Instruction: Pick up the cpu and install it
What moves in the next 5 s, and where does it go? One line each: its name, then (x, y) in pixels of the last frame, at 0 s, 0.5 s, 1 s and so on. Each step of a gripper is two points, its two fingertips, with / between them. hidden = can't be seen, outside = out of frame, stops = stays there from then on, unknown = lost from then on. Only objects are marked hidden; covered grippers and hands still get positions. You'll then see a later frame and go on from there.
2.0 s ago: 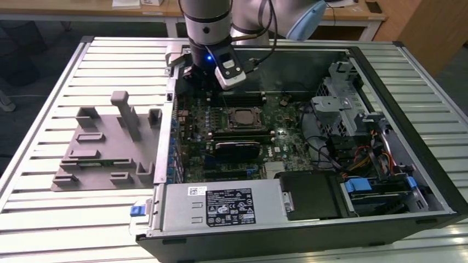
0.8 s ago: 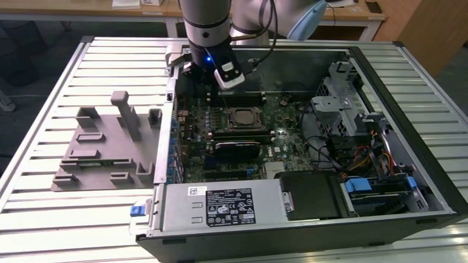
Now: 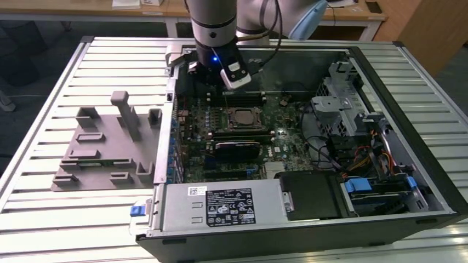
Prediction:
metal CPU socket lever: (226, 100) (228, 99) (235, 101) (240, 103) stops
gripper: (219, 96)/(219, 96) (224, 96)/(223, 96) (227, 97)/(227, 97) (227, 97)/(227, 97) (227, 97)/(227, 97) (227, 97)/(227, 97) (227, 98)/(227, 98) (228, 99)/(228, 99) (229, 101)/(229, 101) (230, 103)/(230, 103) (231, 105)/(231, 105)

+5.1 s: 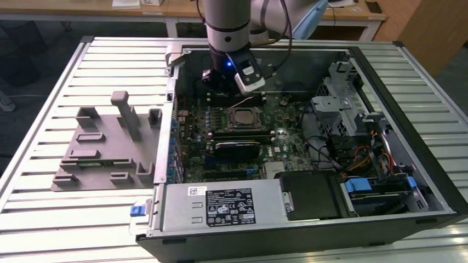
gripper: (232, 105)/(231, 105) (236, 105)/(236, 105) (239, 105)/(238, 105) (241, 106)/(241, 106) (243, 105)/(242, 105) stops

